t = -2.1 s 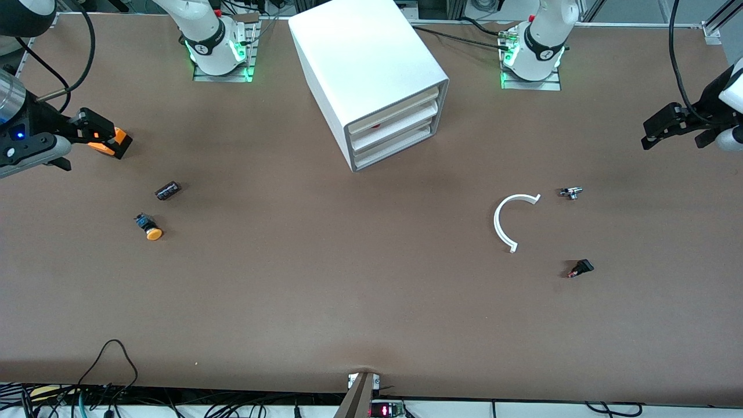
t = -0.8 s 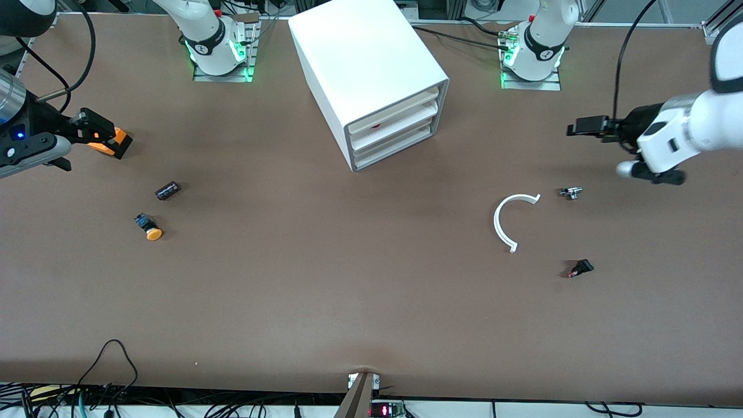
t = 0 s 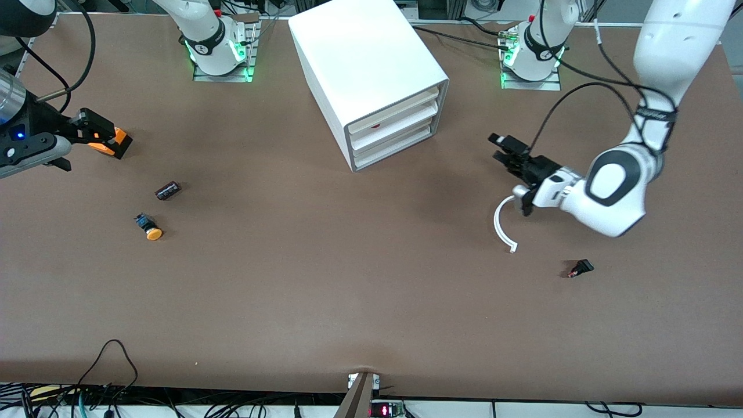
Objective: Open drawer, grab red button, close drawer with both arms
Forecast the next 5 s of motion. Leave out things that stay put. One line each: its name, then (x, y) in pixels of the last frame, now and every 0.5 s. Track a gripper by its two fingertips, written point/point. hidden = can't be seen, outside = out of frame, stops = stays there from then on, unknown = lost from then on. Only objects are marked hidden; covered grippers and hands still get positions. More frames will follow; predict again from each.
white drawer: (378, 99) (378, 99) (378, 99) (378, 99) (378, 99) (380, 101) (384, 107) (395, 121) (398, 126) stops
red push button: hidden hidden hidden hidden hidden hidden (380, 122) (391, 134) (394, 139) stops
robot's left gripper: (490, 137)/(495, 153) (440, 128)/(438, 142) (398, 120)/(397, 131) (388, 123)/(390, 133) (391, 121)/(392, 126) (393, 122)/(393, 124) (398, 128)/(398, 130) (410, 145)/(410, 147) (416, 153)/(416, 155) (439, 159)/(445, 164) (489, 168)/(509, 178)
robot's right gripper: (71, 167)/(116, 150) (71, 167)/(116, 150) (71, 168)/(116, 151) (70, 168)/(116, 152) (70, 168)/(116, 152) (71, 168)/(116, 152) (71, 168)/(117, 152) (78, 179)/(123, 162) (103, 191)/(144, 173) (148, 189)/(186, 169) (276, 177)/(315, 164)

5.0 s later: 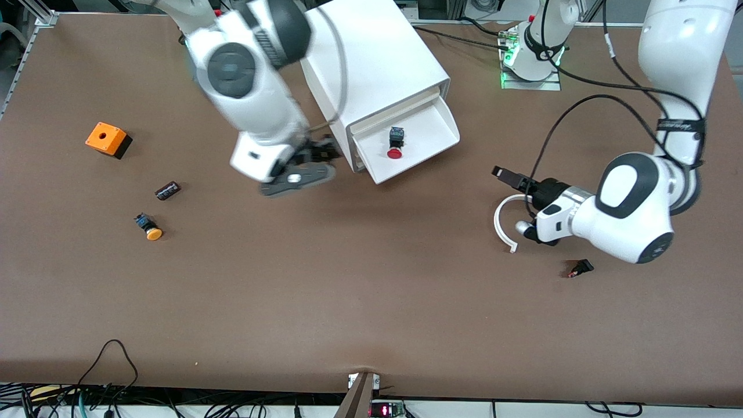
white drawer: (401, 130) (401, 130) (401, 130) (401, 130) (401, 130) (401, 130) (401, 130) (401, 130) (397, 124) (390, 115) (383, 106)
red push button: (396, 143) hidden hidden hidden hidden hidden hidden (194, 192) (194, 186) (195, 177) (196, 168)
robot's left gripper: (494, 170)/(515, 179) (530, 170)/(561, 183) (565, 160)/(602, 172) (573, 165)/(614, 177) (570, 168)/(612, 174) (569, 171)/(612, 170) (546, 192)/(585, 181) (470, 211)/(500, 199) (428, 194)/(455, 179) (412, 179)/(438, 163) (393, 156)/(419, 142)
robot's right gripper: (290, 177)/(329, 165) (369, 169)/(406, 165) (383, 160)/(418, 158) (385, 154)/(413, 152) (390, 156)/(404, 155) (354, 170)/(370, 168) (246, 206)/(263, 200) (192, 213)/(206, 206) (178, 182)/(190, 175) (186, 172)/(198, 165) (170, 183)/(198, 170)

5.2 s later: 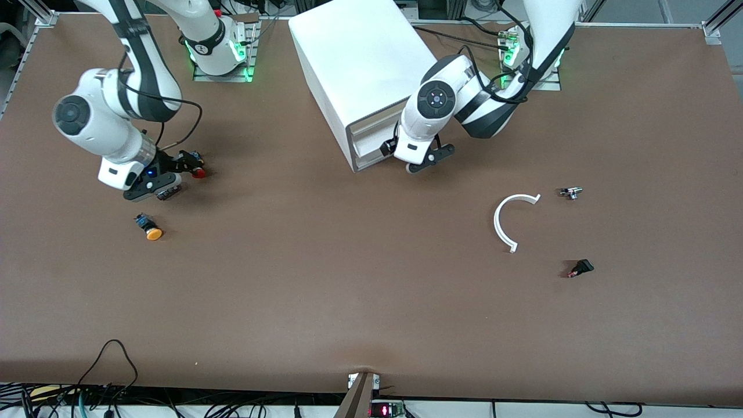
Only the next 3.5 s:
robot's left gripper: (389, 151)/(416, 137) (380, 140)/(407, 127) (380, 142)/(408, 130) (415, 173)/(445, 162) (491, 183)/(526, 177) (558, 164)/(597, 160) (606, 146)/(648, 143) (630, 135)/(675, 132)
robot's right gripper: (164, 186)/(194, 174) (132, 185)/(168, 168) (92, 183)/(136, 164) (85, 180)/(129, 161) (62, 164)/(107, 147) (63, 164)/(108, 147) (46, 163)/(93, 147) (43, 164)/(90, 148)

